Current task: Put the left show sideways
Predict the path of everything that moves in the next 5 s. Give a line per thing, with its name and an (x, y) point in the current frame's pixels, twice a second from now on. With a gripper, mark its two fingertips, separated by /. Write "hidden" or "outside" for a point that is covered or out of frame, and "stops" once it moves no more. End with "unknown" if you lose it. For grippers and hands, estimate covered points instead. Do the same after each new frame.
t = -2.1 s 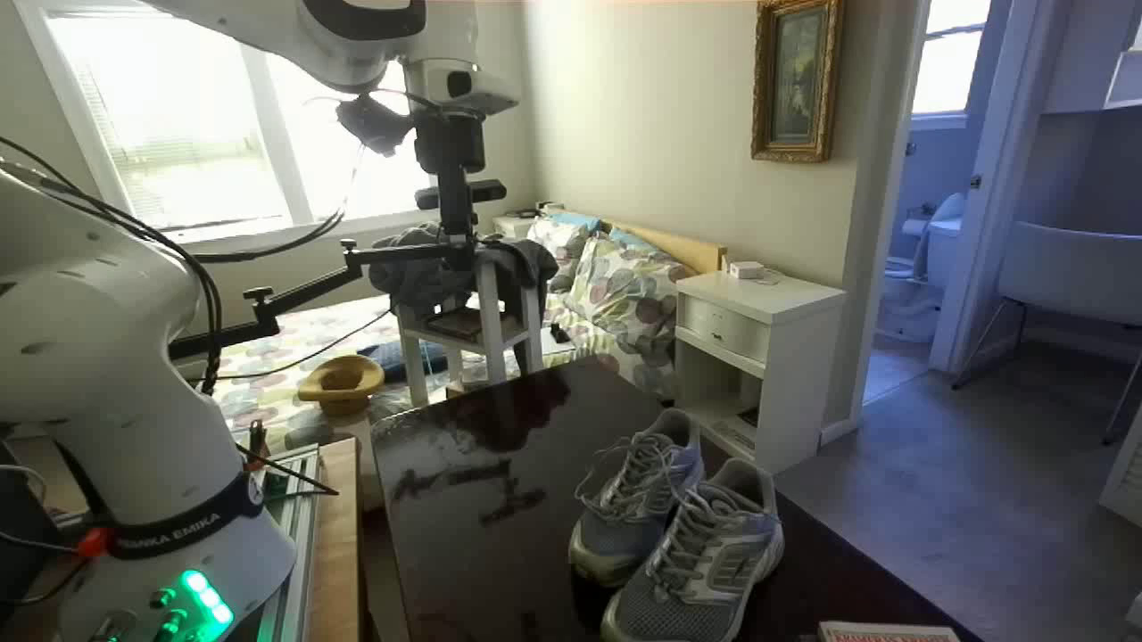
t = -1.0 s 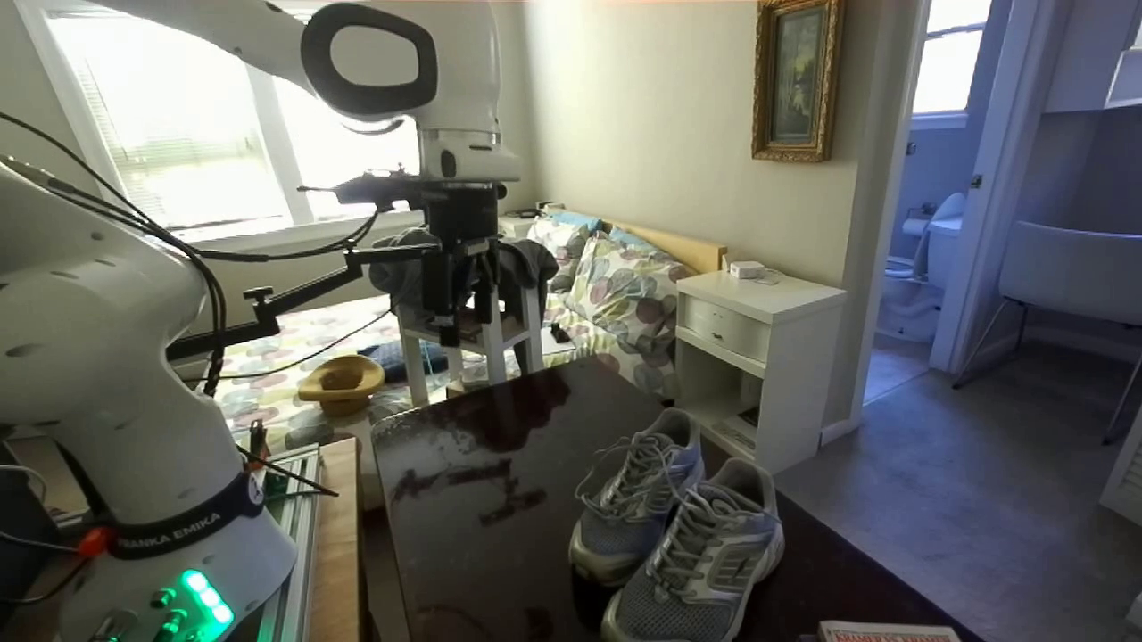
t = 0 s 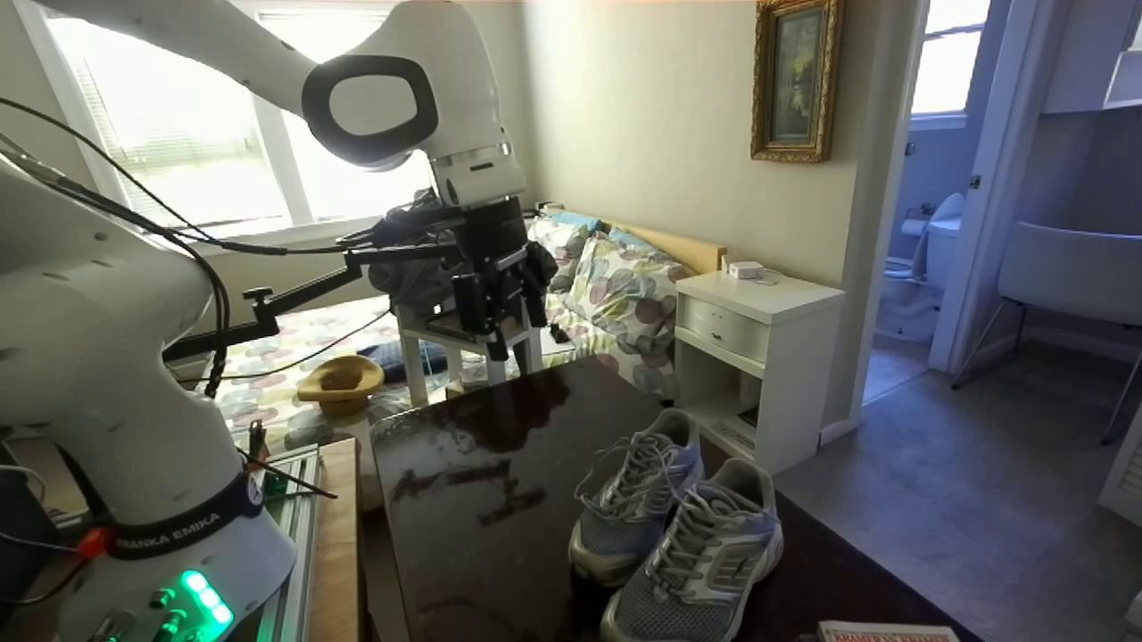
gripper: (504, 359)/(541, 328) (504, 376)/(554, 344) (493, 415)/(553, 385) (522, 439)/(583, 406) (580, 434)/(633, 399) (597, 434)/(648, 399) (596, 441)/(651, 409) (624, 425)/(650, 392) (627, 427)/(651, 393) (681, 411)/(675, 377) (687, 423)/(673, 384)

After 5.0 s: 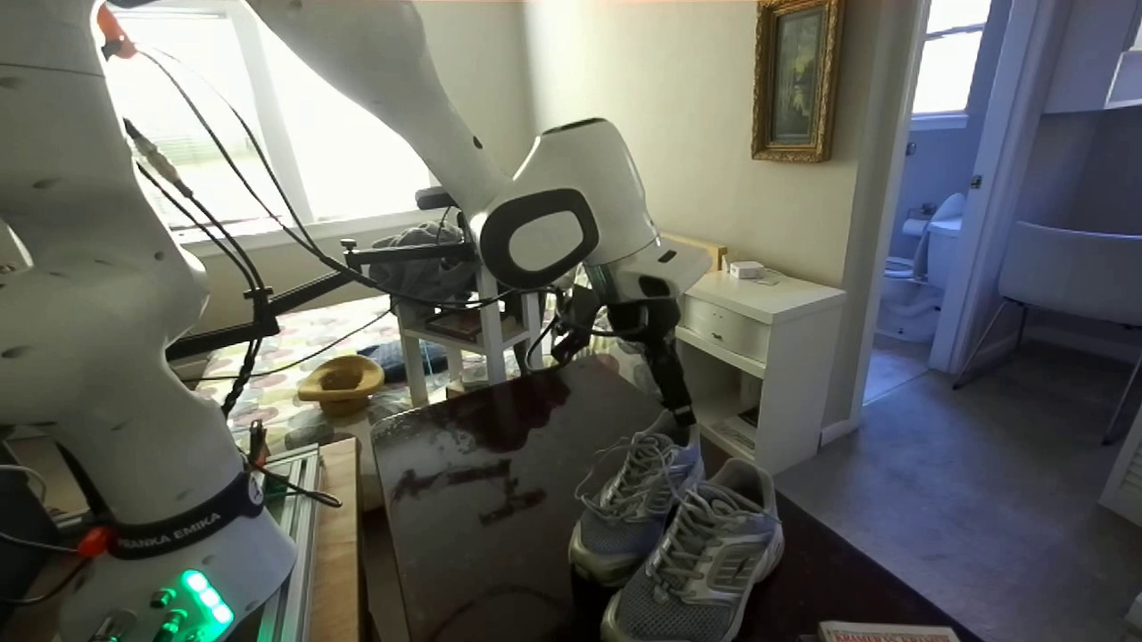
gray and white sneaker: (637, 499) (637, 499) (637, 499) (637, 499) (637, 499) (637, 499) (637, 499) (637, 499) (640, 500) (647, 501) (663, 492)
gray and white sneaker: (699, 562) (699, 562) (699, 562) (699, 562) (699, 562) (699, 562) (699, 562) (699, 562) (701, 562) (717, 565) (731, 567)
gripper: (687, 423)/(673, 384) (681, 422)/(680, 375) (671, 441)/(679, 390) (667, 454)/(681, 403) (649, 475)/(675, 429) (640, 472)/(681, 434) (624, 467)/(670, 438) (626, 474)/(655, 457) (636, 468)/(646, 462) (643, 467)/(648, 463) (669, 451)/(674, 448)

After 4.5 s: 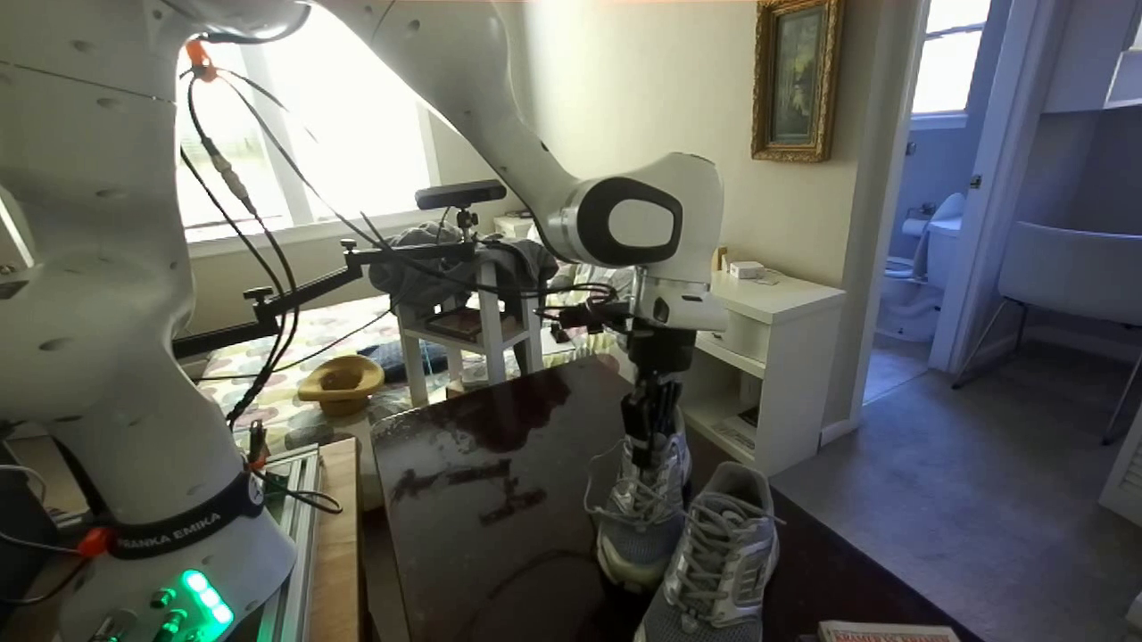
gray and white sneaker: (646, 501) (662, 493) (676, 486) (669, 492) (663, 488) (672, 484) stops
gray and white sneaker: (716, 565) (730, 567) (742, 569) stops
gripper: (642, 467)/(647, 463) (668, 452)/(673, 449) (670, 447)/(676, 445) (663, 454)/(669, 451) (657, 450)/(664, 448) (668, 440)/(675, 438) (664, 446)/(671, 444) (645, 447)/(655, 447) (648, 456)/(659, 455) (655, 455)/(665, 454) (655, 449)/(664, 449)

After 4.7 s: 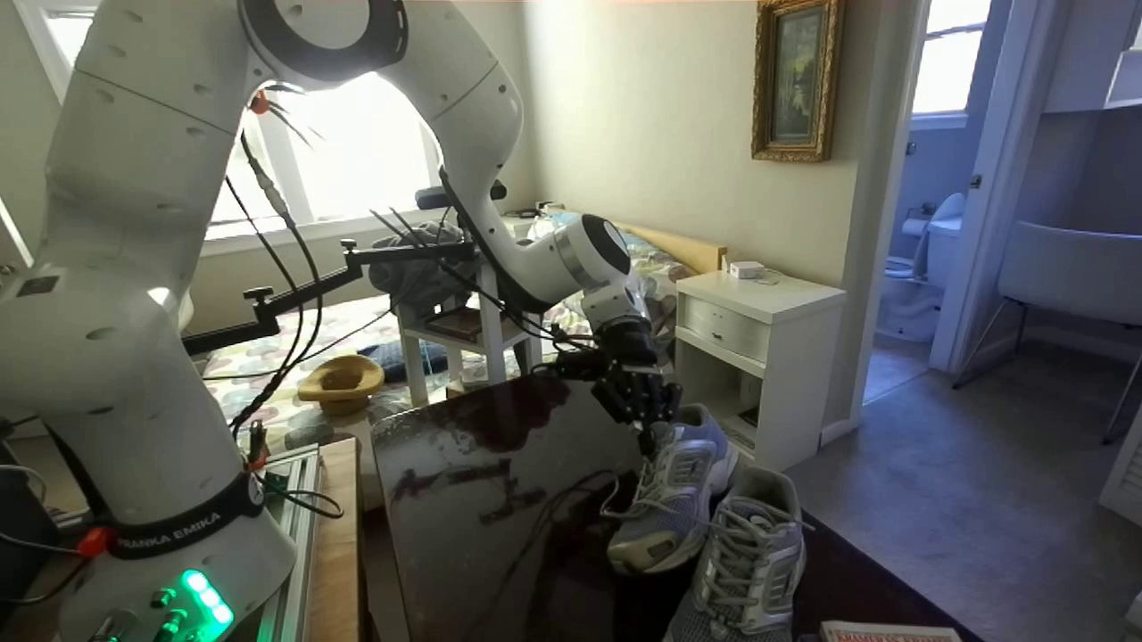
gray and white sneaker: (674, 492) (677, 488) (679, 484) (681, 479) (669, 465) (668, 463) (668, 461) stops
gripper: (652, 451)/(662, 451) (657, 446)/(667, 446) (658, 444)/(670, 444) (644, 439)/(680, 439) (639, 434)/(683, 433) (642, 429)/(682, 429) (647, 424)/(683, 425) (649, 422)/(683, 425) (654, 421)/(687, 424) (650, 420)/(683, 424) (639, 419)/(670, 425)

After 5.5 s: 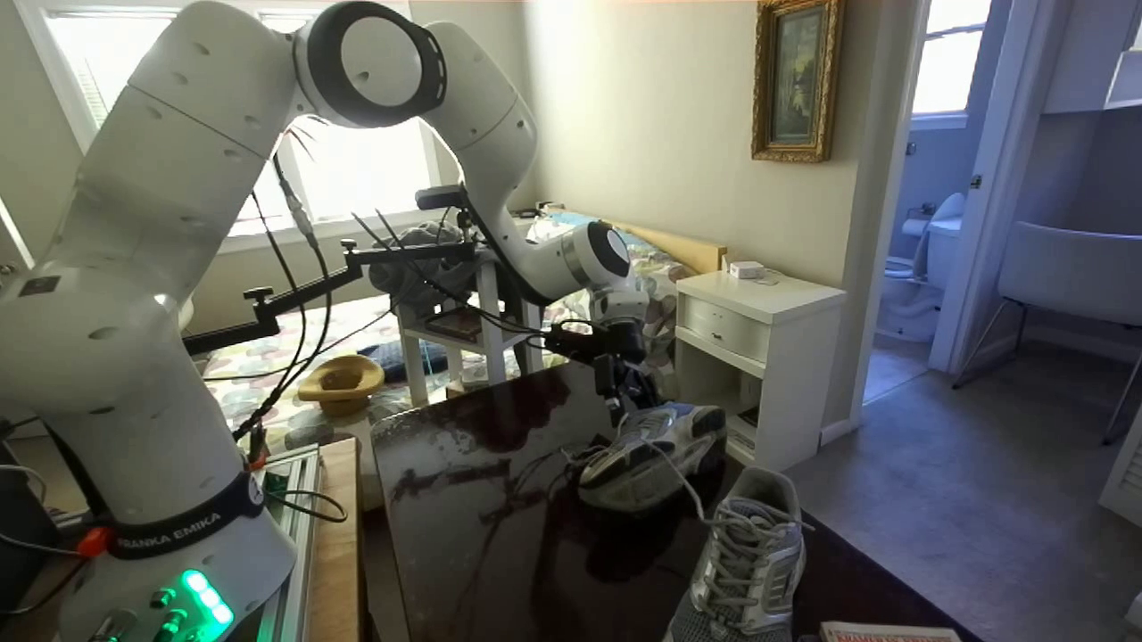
gripper: (623, 426)/(653, 433) (624, 424)/(653, 430) (631, 407)/(662, 412) (644, 391)/(671, 387) (668, 380)/(685, 371) (664, 387)/(680, 370) (649, 388)/(665, 364) (645, 385)/(652, 362) (639, 373)/(640, 351) (634, 362)/(630, 340) (616, 351)/(613, 327)

